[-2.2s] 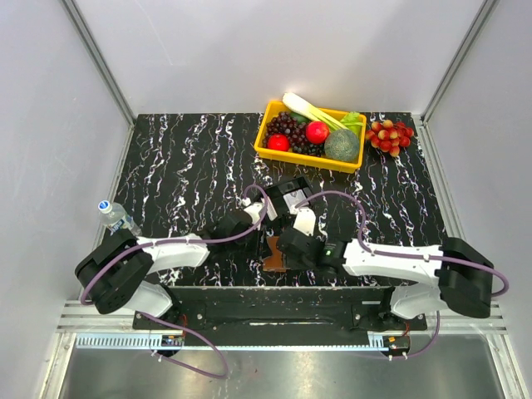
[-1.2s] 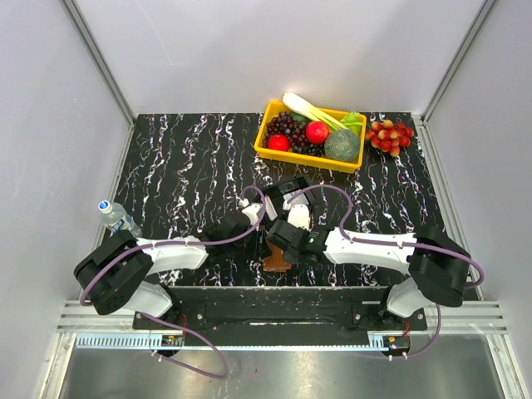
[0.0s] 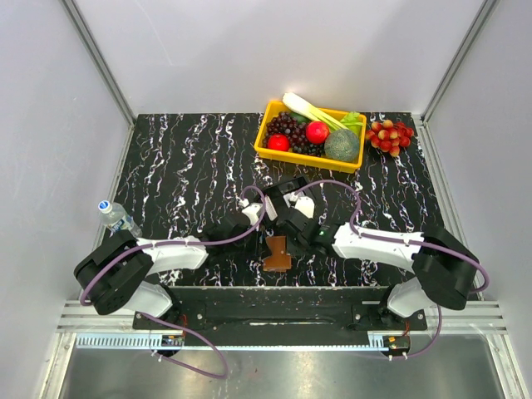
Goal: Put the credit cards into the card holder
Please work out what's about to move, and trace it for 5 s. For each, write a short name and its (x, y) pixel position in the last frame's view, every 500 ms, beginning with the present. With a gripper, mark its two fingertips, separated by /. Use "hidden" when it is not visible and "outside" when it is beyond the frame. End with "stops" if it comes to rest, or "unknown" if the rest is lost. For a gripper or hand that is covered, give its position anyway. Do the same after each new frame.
left gripper: (262, 259)/(271, 254) (262, 259)/(271, 254) (262, 259)/(271, 254) (261, 259)/(270, 255) (261, 259)/(270, 255) (261, 259)/(270, 255) (261, 260)/(270, 256) (260, 261)/(270, 257) (263, 259)/(273, 256) (267, 256)/(277, 253) (269, 255)/(281, 252)
right gripper: (289, 255)/(286, 250) (284, 255)/(281, 250) (283, 254)/(280, 250) (283, 254)/(280, 251) (283, 256)/(280, 252) (283, 256)/(280, 253) (283, 254)/(277, 250) (283, 251)/(273, 246) (289, 253)/(283, 249) (293, 254)/(289, 250) (292, 255)/(289, 251)

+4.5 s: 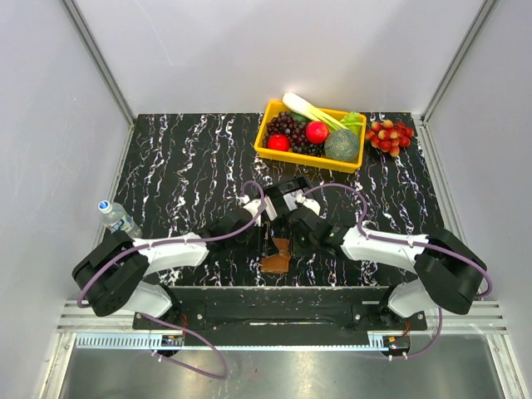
right gripper: (293, 254)/(289, 250) (292, 255)/(288, 251) (292, 255)/(288, 251) (290, 255)/(287, 251) (288, 253)/(284, 250) (285, 253)/(281, 249) (282, 252)/(278, 249) stops

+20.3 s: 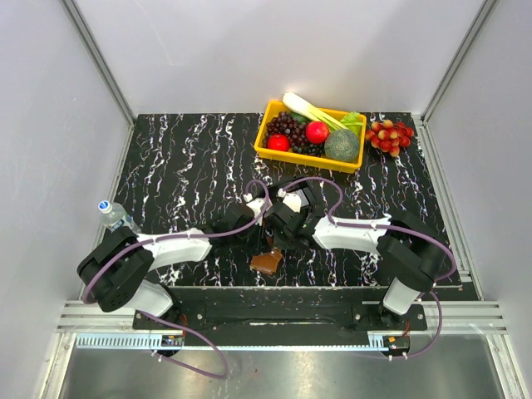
brown leather card holder: (269, 256) (269, 256) (269, 255) (266, 255) (264, 255) (262, 253) (263, 251) (263, 249) stops
right gripper: (278, 249)/(274, 245) (278, 249)/(274, 245) (282, 251)/(278, 248) (280, 255)/(276, 251) (278, 259)/(274, 254) (275, 258)/(270, 253) (274, 257)/(269, 252) (272, 255)/(267, 251) stops

